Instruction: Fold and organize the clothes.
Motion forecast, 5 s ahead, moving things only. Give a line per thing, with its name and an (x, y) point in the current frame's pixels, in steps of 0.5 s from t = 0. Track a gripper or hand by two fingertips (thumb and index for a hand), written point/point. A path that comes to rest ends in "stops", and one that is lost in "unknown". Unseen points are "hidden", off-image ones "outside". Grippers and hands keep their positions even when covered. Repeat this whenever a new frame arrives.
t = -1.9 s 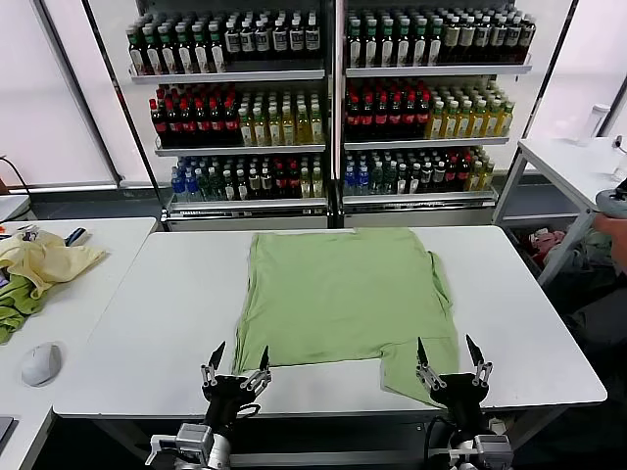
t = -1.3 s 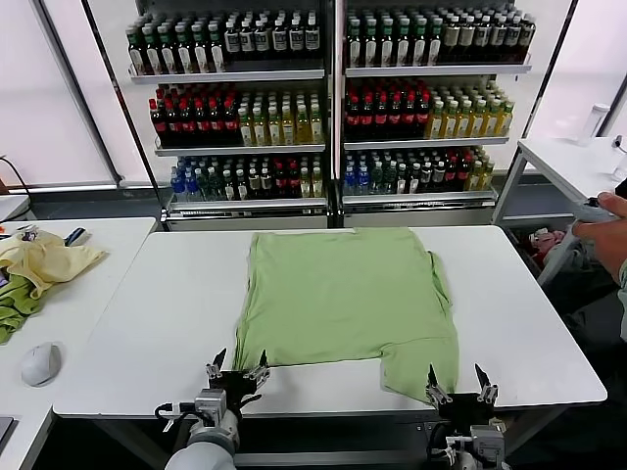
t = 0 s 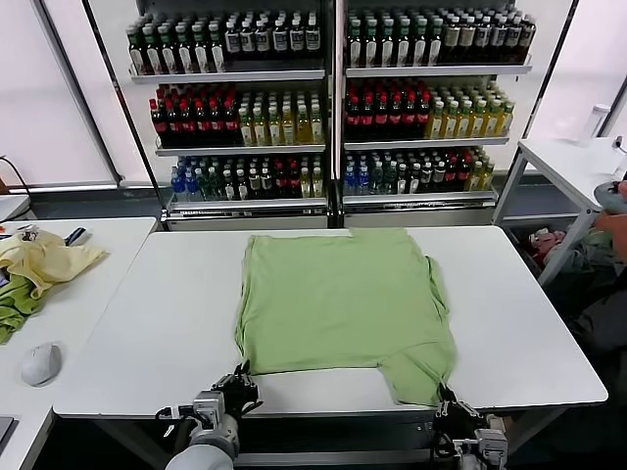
light green shirt: (347, 306) (346, 292) (345, 281) (342, 280) (341, 279) (341, 279) (341, 279) (342, 280) (344, 285) (344, 304) (343, 319)
human hand: (620, 184)/(596, 221) (610, 171)/(583, 208) (602, 161)/(571, 197) (597, 162)/(566, 197) (601, 161)/(566, 194) (593, 165)/(562, 199) (586, 170)/(560, 208) (584, 177)/(559, 214) (601, 178)/(573, 217) (619, 199)/(592, 232) (616, 198)/(589, 228)
robot's left gripper: (246, 361)/(249, 361) (247, 336)/(250, 336) (255, 316)/(258, 316) (258, 302)/(261, 303) (252, 297)/(261, 298) (229, 301)/(260, 306) (232, 306)/(263, 311) (250, 313)/(259, 315) (252, 321)/(254, 321) (245, 337)/(247, 338) (229, 371)/(233, 371)
robot's right gripper: (449, 377)/(446, 377) (461, 325)/(457, 325) (452, 290)/(449, 291) (437, 279)/(434, 280) (434, 279)/(418, 283) (459, 292)/(423, 298) (455, 308)/(425, 310) (440, 319)/(428, 320) (441, 329)/(437, 329) (446, 348)/(442, 348) (457, 364)/(443, 367)

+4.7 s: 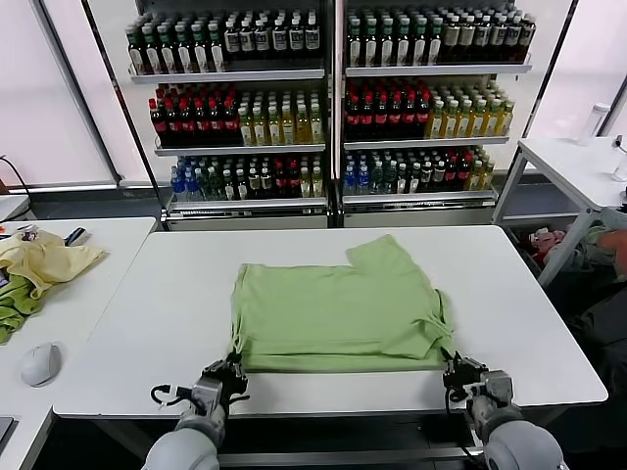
light green shirt: (344, 314) (342, 322) (341, 330) (340, 336) (340, 336) (340, 336) (337, 334) (335, 332) (331, 331) (333, 333) (332, 339)
human hand: (625, 213)/(600, 241) (609, 188)/(581, 219) (594, 162)/(563, 197) (578, 143)/(547, 180) (564, 147)/(540, 185) (561, 150)/(542, 188) (556, 156)/(541, 194) (552, 162)/(540, 200) (575, 146)/(558, 186) (602, 140)/(582, 183) (603, 152)/(577, 194)
robot's left gripper: (239, 351)/(242, 351) (219, 369)/(231, 372) (200, 343)/(237, 351) (210, 307)/(247, 315) (217, 289)/(252, 295) (222, 286)/(256, 290) (228, 289)/(260, 291) (242, 294)/(254, 295) (242, 293)/(244, 293) (243, 286)/(245, 286) (244, 304)/(246, 304)
robot's right gripper: (448, 359)/(444, 359) (465, 352)/(441, 357) (472, 312)/(431, 320) (443, 278)/(407, 283) (428, 259)/(394, 264) (419, 257)/(388, 260) (404, 268)/(382, 269) (393, 275)/(385, 276) (391, 274)/(389, 274) (401, 268)/(399, 268) (421, 287)/(418, 287)

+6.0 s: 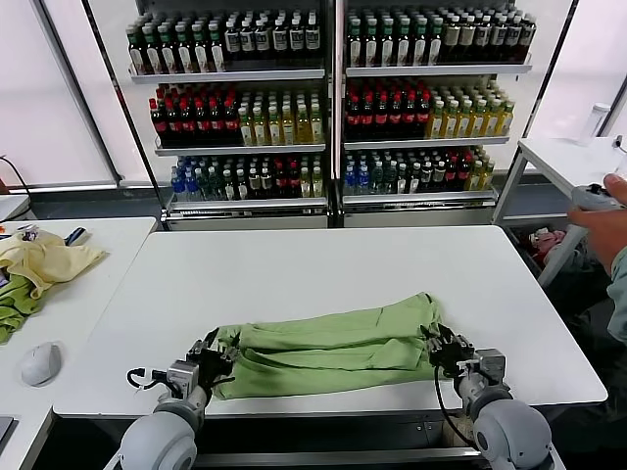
light green shirt: (331, 352) (330, 352) (328, 351) (304, 348) (276, 344) (263, 338) (287, 339) stops
human hand: (605, 177)/(568, 215) (593, 189)/(566, 228) (580, 200)/(564, 241) (560, 167)/(539, 209) (568, 144)/(553, 184) (611, 154)/(619, 187) (621, 163)/(623, 182) (617, 161)/(616, 187) (601, 170)/(584, 201) (592, 182)/(565, 218) (578, 190)/(566, 229)
robot's left gripper: (220, 331)/(241, 336) (203, 340)/(243, 341) (219, 352)/(243, 352) (221, 349)/(225, 349) (156, 314)/(160, 313) (190, 293)/(193, 292) (280, 301)/(282, 300) (321, 306)/(337, 303) (279, 309)/(312, 302) (229, 322)/(265, 319) (234, 334)/(263, 334)
robot's right gripper: (441, 330)/(417, 333) (452, 335)/(413, 339) (452, 334)/(414, 337) (451, 330)/(413, 333) (449, 322)/(411, 327) (444, 316)/(406, 321) (438, 312)/(400, 318) (436, 309)/(399, 315) stops

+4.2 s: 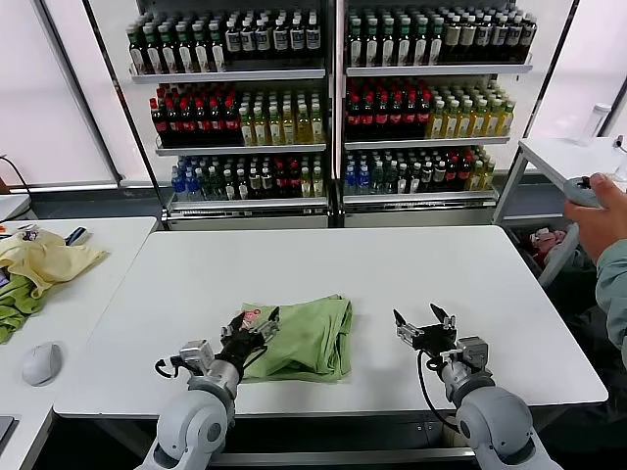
light green shirt: (292, 340) (292, 340) (292, 340) (287, 339) (235, 328) (161, 303) (223, 292) (291, 305) (301, 307) (302, 307) (307, 306)
human hand: (593, 176)/(564, 208) (591, 186)/(566, 225) (569, 192)/(565, 231) (537, 194)/(606, 203) (497, 150)/(561, 164) (609, 120)/(590, 165) outside outside (623, 147)/(610, 173) (624, 159)/(604, 187) (625, 170)/(601, 198)
robot's left gripper: (249, 315)/(284, 308) (227, 328)/(264, 326) (238, 336)/(257, 335) (243, 330)/(246, 329) (199, 310)/(201, 309) (132, 269)/(134, 268) (243, 272)/(246, 271) (331, 280)/(338, 280) (330, 277)/(359, 279) (256, 285)/(295, 283) (231, 306)/(272, 304)
robot's right gripper: (430, 310)/(393, 316) (432, 309)/(395, 315) (432, 307)/(395, 313) (432, 306)/(394, 312) (433, 304)/(396, 310) (436, 301)/(399, 306) (445, 295)/(406, 301) (449, 288)/(410, 293) (432, 288)/(395, 293) (387, 289)/(353, 292) (362, 300)/(338, 300)

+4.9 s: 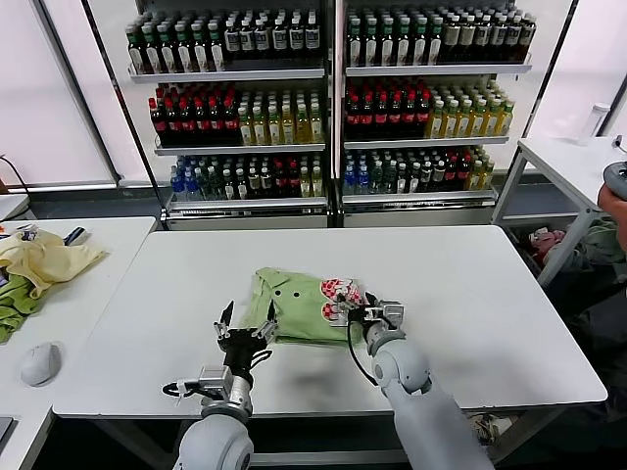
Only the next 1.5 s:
light green shirt: (304, 307) (322, 301) (341, 295) (360, 289)
human hand: (625, 169)/(600, 198) (625, 171)/(604, 197) (625, 173)/(609, 197) (625, 174)/(613, 197)
robot's left gripper: (234, 303)/(274, 301) (228, 312)/(269, 310) (228, 315)/(270, 314) (228, 317)/(270, 316)
robot's right gripper: (367, 297)/(339, 297) (357, 301)/(348, 301) (385, 276)/(381, 277) (418, 258)/(401, 261)

